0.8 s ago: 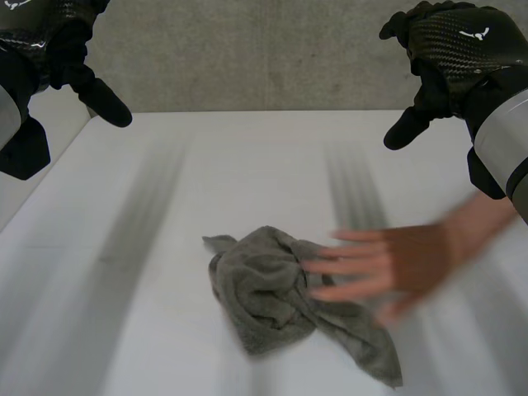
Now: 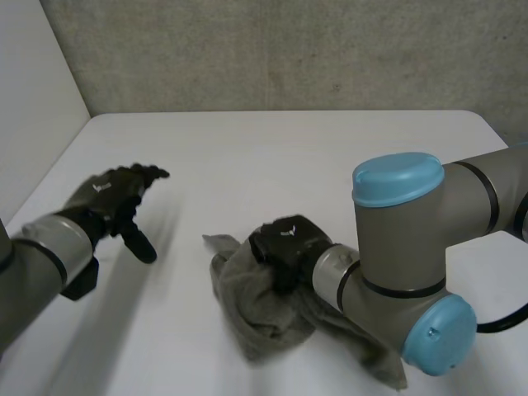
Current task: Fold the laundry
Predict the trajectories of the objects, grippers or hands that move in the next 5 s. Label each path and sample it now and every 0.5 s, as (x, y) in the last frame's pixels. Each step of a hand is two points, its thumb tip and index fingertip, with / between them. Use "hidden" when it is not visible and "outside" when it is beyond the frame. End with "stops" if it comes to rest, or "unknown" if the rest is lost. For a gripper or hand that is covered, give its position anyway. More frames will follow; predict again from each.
gray towel: (292, 300) (271, 201) (249, 102) (262, 199) (282, 292) (281, 293) (281, 292) (279, 293) (265, 215) (247, 84) (265, 187)
left robot hand: (151, 258)/(167, 174) (154, 186)/(167, 116) (157, 114)/(166, 58) (190, 226)/(208, 177) (201, 320)/(227, 260) (180, 343)/(204, 291) (181, 329)/(199, 293) (168, 280)/(185, 252) (141, 181)/(157, 154) (118, 54)/(129, 29) (172, 218)/(185, 191)
right robot hand: (282, 289)/(257, 257) (309, 209)/(286, 166) (336, 129)/(314, 74) (370, 232)/(328, 171) (374, 279)/(330, 208) (373, 278)/(334, 210) (372, 278)/(335, 212) (323, 255)/(281, 194) outside outside (369, 269)/(345, 235)

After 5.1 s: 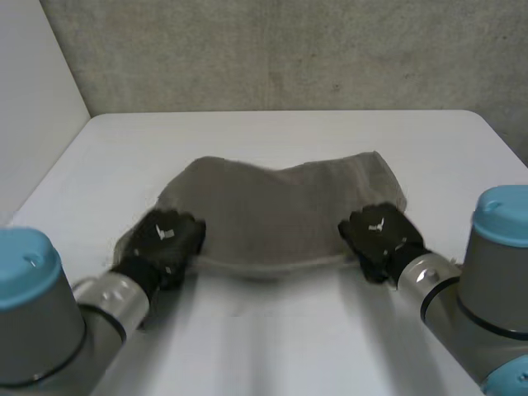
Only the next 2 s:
left robot hand: (186, 266)/(200, 238) (175, 275)/(187, 244) stops
right robot hand: (369, 269)/(345, 235) (394, 271)/(382, 227) (381, 274)/(373, 234) (366, 274)/(363, 233) (356, 271)/(356, 225)

